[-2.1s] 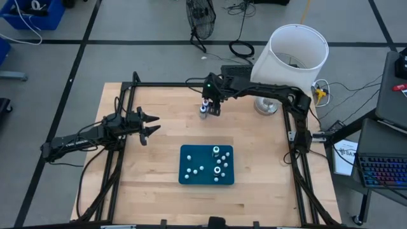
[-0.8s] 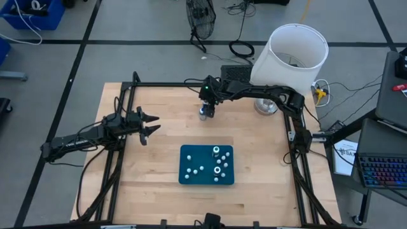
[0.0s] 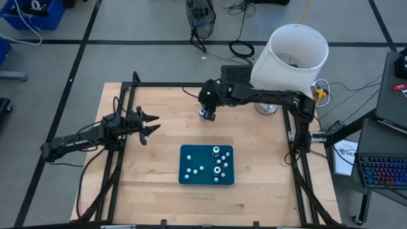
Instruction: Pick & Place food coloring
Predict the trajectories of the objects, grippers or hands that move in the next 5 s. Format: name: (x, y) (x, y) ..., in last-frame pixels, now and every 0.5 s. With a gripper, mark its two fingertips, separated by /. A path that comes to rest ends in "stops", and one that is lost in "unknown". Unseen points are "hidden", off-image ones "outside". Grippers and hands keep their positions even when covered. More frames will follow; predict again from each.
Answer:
blue food coloring bottle: (202, 114) (199, 127) (198, 132) (198, 132) (198, 132) (198, 132) (198, 132) (197, 132) (196, 131) (193, 127) (194, 125)
robot's right gripper: (202, 105)/(204, 100) (199, 141)/(198, 135) (202, 159)/(202, 153) (203, 162)/(202, 155) (198, 159)/(196, 147) (199, 115)/(198, 106) (206, 126)/(202, 118) (202, 126)/(198, 119) (203, 131)/(200, 124) (200, 128)/(198, 123) (204, 121)/(204, 116)

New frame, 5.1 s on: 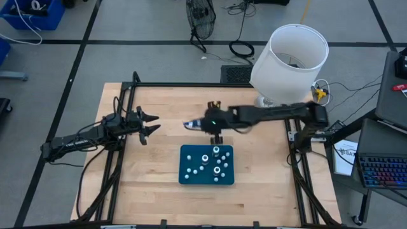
blue food coloring bottle: (195, 125) (198, 133) (196, 131) (193, 129) (190, 129) (189, 129) (189, 130) (189, 130) (189, 131) (189, 134) (192, 143)
robot's left gripper: (160, 118)/(161, 125) (158, 113)/(160, 120) (157, 112)/(158, 119) (166, 117)/(167, 129) (191, 124)/(190, 137) (191, 125)/(191, 137) (191, 123)/(192, 135) (191, 122)/(191, 134) (190, 123)/(191, 134) (190, 128)/(190, 135) (192, 148)/(191, 154)
robot's right gripper: (205, 125)/(204, 120) (203, 135)/(203, 130) (199, 136)/(199, 130) (194, 130)/(194, 124) (191, 131)/(191, 125) (191, 131)/(191, 125) (191, 132)/(191, 126) (191, 133)/(191, 128) (191, 134)/(191, 128) (197, 141)/(198, 128) (203, 140)/(204, 126)

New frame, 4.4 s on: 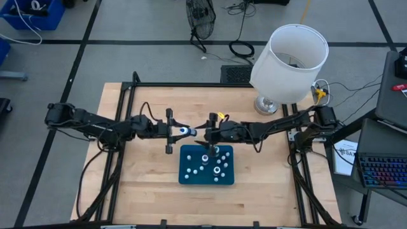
blue food coloring bottle: (188, 132) (192, 141) (195, 150) (197, 154) stops
robot's left gripper: (191, 127)/(191, 134) (191, 145)/(189, 151) (201, 150)/(200, 156) (203, 149)/(203, 155) (205, 149)/(204, 155) (204, 140)/(203, 156) (169, 125)/(166, 142) (148, 119)/(146, 135) (149, 119)/(148, 134) (146, 116)/(147, 130) (146, 116)/(147, 129)
robot's right gripper: (193, 139)/(194, 128) (203, 141)/(204, 126) (203, 140)/(204, 126) (203, 140)/(204, 126) (203, 140)/(204, 126) (203, 141)/(204, 127) (228, 135)/(228, 121) (246, 127)/(250, 115) (253, 124)/(256, 113) (260, 133)/(260, 121) (263, 124)/(265, 112)

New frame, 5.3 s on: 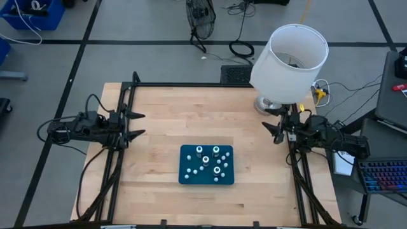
robot's left gripper: (146, 116)/(147, 130) (147, 116)/(147, 130) (147, 116)/(147, 130) (148, 118)/(148, 132) (155, 120)/(155, 134) (158, 124)/(159, 137) (160, 131)/(158, 145) (162, 127)/(161, 141) (161, 124)/(161, 136) (160, 123)/(160, 135) (159, 121)/(160, 134)
robot's right gripper: (262, 120)/(265, 109) (258, 124)/(261, 112) (253, 132)/(255, 121) (252, 135)/(253, 124) stops

